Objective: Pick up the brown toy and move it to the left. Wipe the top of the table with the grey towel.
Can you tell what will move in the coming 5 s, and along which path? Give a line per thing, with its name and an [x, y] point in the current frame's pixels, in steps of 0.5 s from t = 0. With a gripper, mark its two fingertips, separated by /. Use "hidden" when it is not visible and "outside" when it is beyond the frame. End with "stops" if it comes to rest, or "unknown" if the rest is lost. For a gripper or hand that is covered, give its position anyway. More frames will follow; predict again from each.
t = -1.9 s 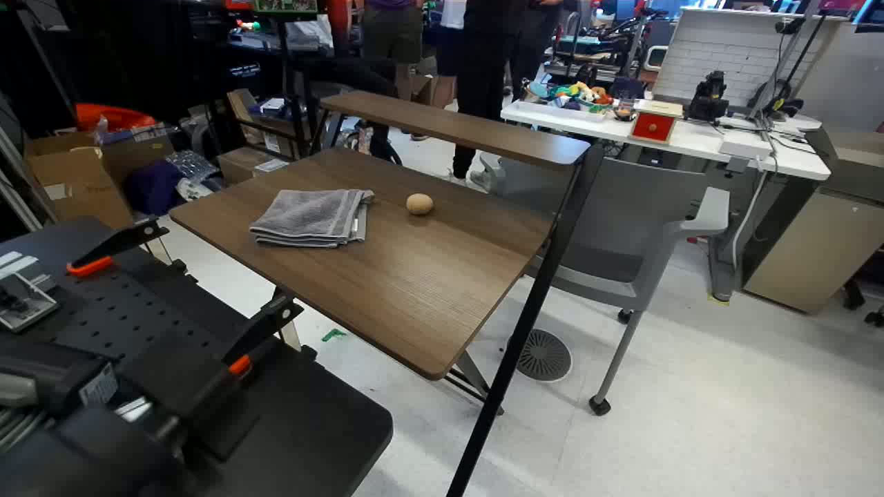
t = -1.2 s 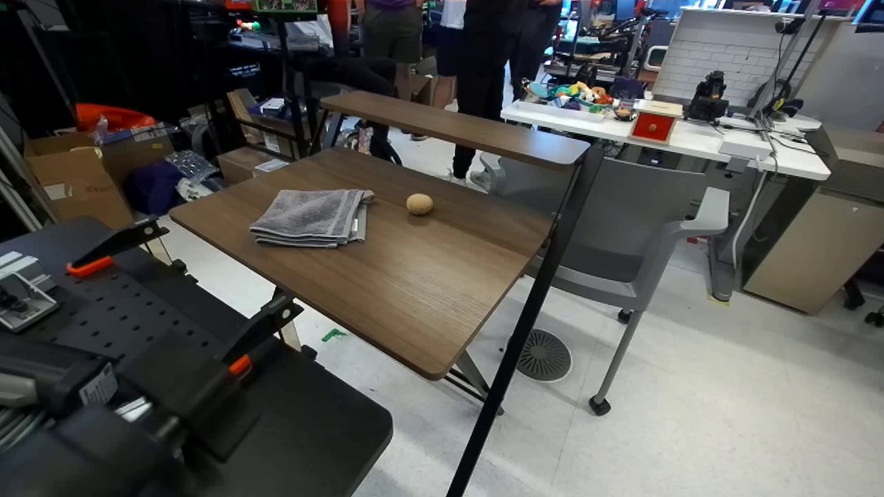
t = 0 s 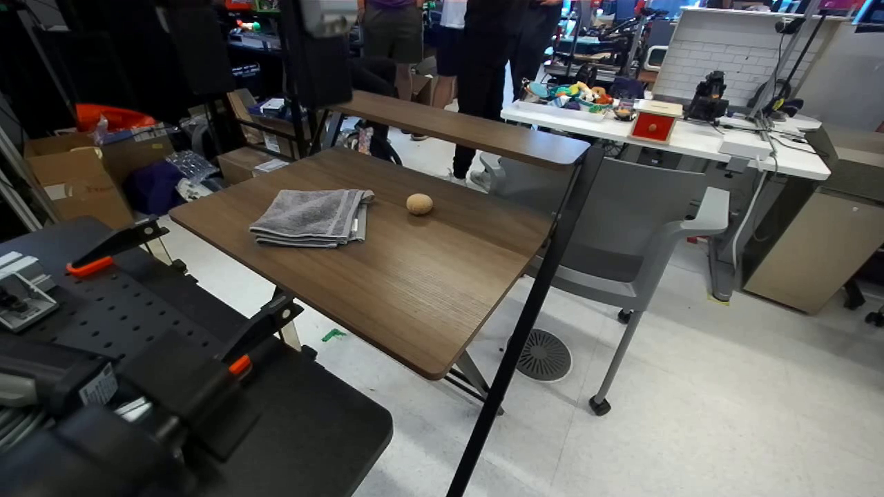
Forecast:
gripper: [325, 102]/[219, 91] [356, 97]/[281, 67] [403, 86]/[372, 47] [438, 123]/[413, 87] [422, 121]/[410, 83] [445, 166]/[436, 139] [449, 199]/[438, 177] [443, 198]/[433, 176] [429, 221]/[419, 199] [428, 215]/[418, 192] [423, 220]/[417, 202]

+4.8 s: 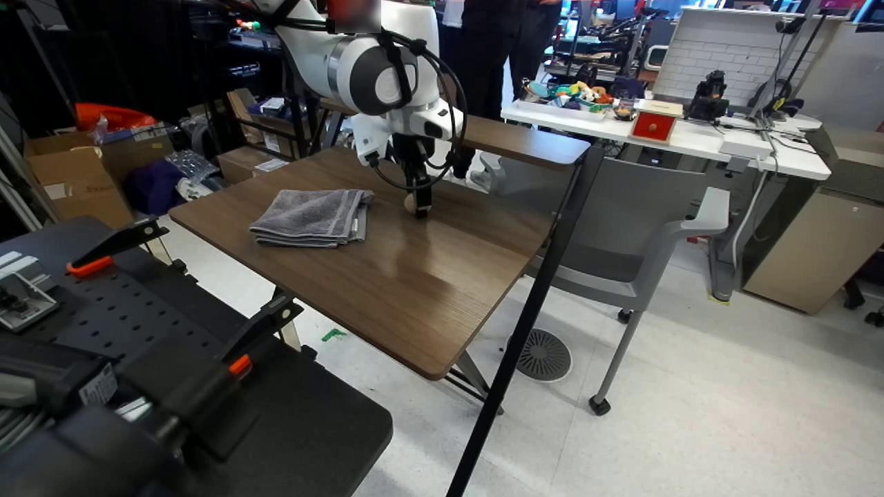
brown egg-shaped toy: [417, 203] [391, 190] [364, 176] [343, 165] stops
folded grey towel: [314, 218] [314, 218] [314, 218] [314, 218] [314, 218] [314, 218] [314, 218] [314, 218] [314, 218] [330, 221] [354, 224]
gripper: [422, 216]/[413, 193] [419, 212]/[415, 203] [369, 185]/[367, 181] [344, 172]/[342, 168] [348, 167]/[341, 156] [357, 163]/[341, 137] [364, 183]/[347, 160] [353, 187]/[335, 166] [347, 215]/[334, 192] [328, 204]/[315, 181] [350, 235]/[346, 216]

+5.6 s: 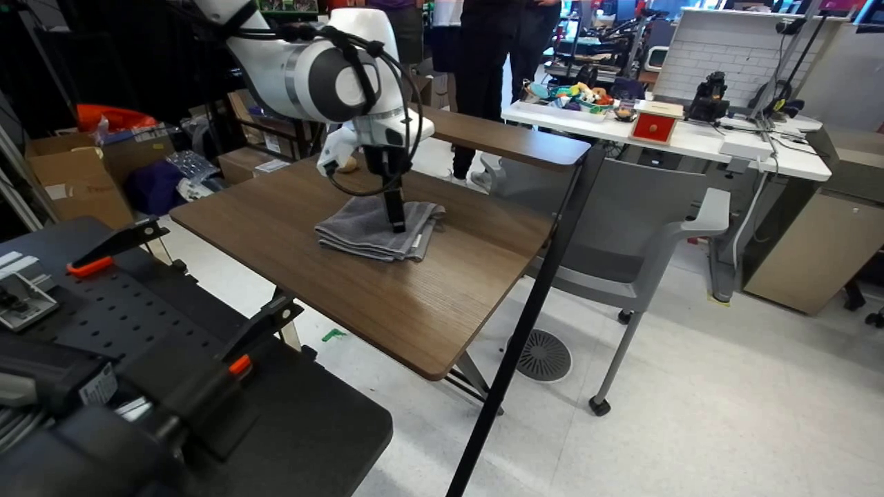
folded grey towel: [381, 228] [457, 243] [445, 219] [397, 193] [363, 206] [359, 208] [359, 208] [357, 207] [355, 205] [355, 205] [380, 215]
gripper: [404, 234]/[402, 211] [480, 262]/[486, 234] [466, 234]/[474, 206] [405, 204]/[414, 176] [370, 210]/[380, 189] [381, 226]/[391, 211] [382, 218]/[392, 199] [369, 208]/[378, 185] [353, 212]/[364, 189] [353, 211]/[364, 189] [376, 238]/[387, 214]

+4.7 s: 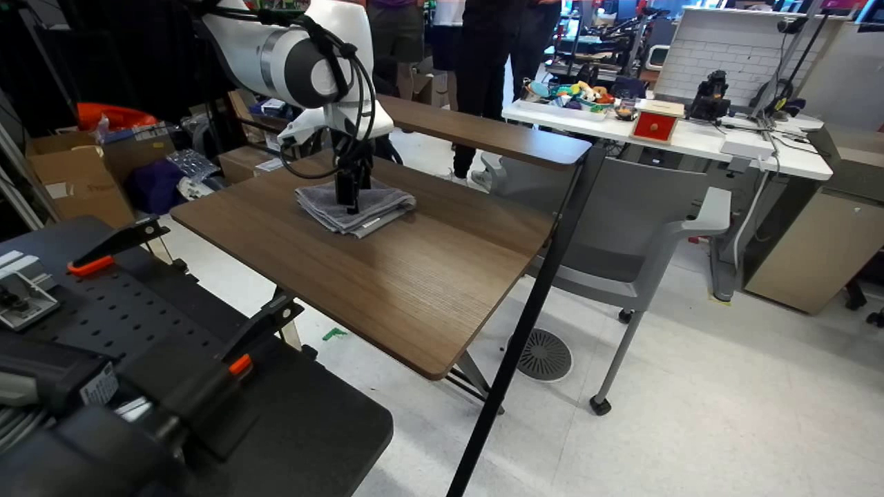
folded grey towel: [355, 206] [393, 220] [449, 248] [411, 256] [348, 243] [296, 212] [306, 205] [321, 201] [317, 205] [276, 214] [325, 235]
gripper: [356, 216]/[366, 193] [390, 243]/[401, 219] [444, 272]/[456, 244] [413, 283]/[422, 254] [357, 262]/[358, 229] [303, 232]/[304, 199] [277, 225]/[278, 192] [326, 219]/[327, 187] [329, 227]/[328, 194] [274, 235]/[271, 203] [343, 261]/[342, 230]

